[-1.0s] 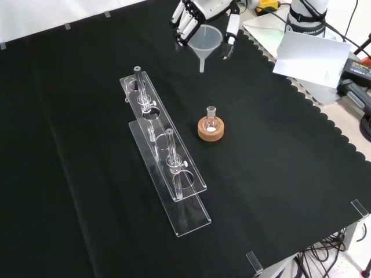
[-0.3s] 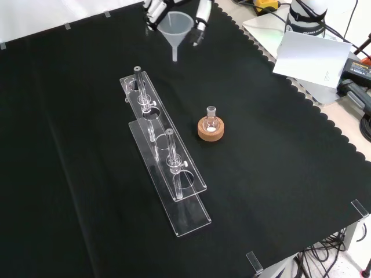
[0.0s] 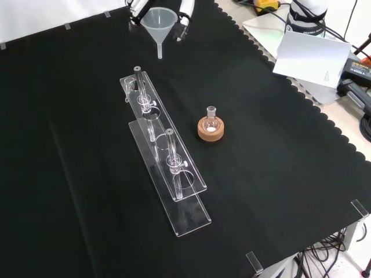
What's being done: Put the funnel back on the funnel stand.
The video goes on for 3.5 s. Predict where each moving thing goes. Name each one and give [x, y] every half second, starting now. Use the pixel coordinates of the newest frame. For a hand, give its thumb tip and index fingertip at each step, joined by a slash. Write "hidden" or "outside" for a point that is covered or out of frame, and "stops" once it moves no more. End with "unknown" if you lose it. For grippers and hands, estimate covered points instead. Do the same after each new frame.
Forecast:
translucent plastic funnel: [159, 27] [150, 36] [140, 49] [134, 56] [132, 61] [131, 69] [136, 79] [136, 79]
white five-fingered robot hand: [178, 40]/[131, 30] [169, 49]/[123, 41] [158, 61]/[113, 54] [152, 67]/[108, 60] [150, 72]/[106, 65] [150, 79]/[104, 74] [161, 77]/[102, 71] [170, 69]/[110, 59]

